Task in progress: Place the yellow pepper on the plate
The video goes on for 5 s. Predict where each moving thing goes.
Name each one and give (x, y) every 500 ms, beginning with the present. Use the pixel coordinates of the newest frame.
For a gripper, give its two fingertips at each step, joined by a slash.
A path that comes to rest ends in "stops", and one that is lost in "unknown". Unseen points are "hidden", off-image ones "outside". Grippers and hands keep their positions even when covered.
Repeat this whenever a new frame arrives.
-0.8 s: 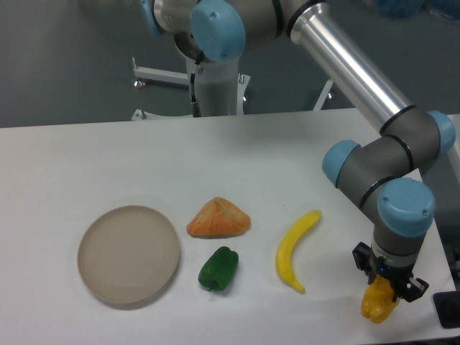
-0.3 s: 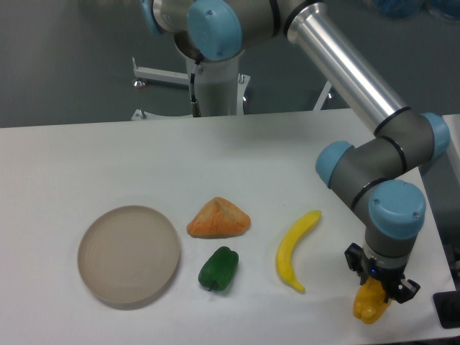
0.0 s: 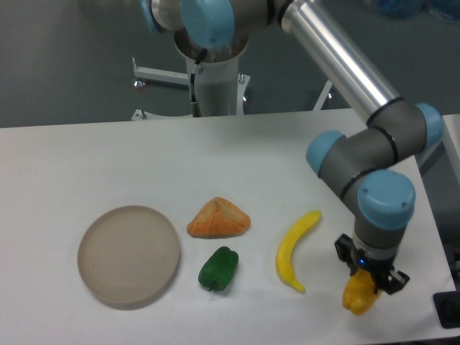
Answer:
yellow bell pepper: (362, 291) (313, 254) (234, 241) (176, 238) (129, 238) (122, 246) stops
gripper: (375, 292)/(359, 280) (327, 248)/(311, 238) (241, 231)/(226, 223) (163, 225)/(149, 217) (137, 229)/(122, 222) (129, 238)/(115, 232) (133, 240)/(112, 231) (145, 246)/(109, 229) (220, 243)/(183, 225) (278, 238)/(241, 216) (295, 242)/(259, 218)

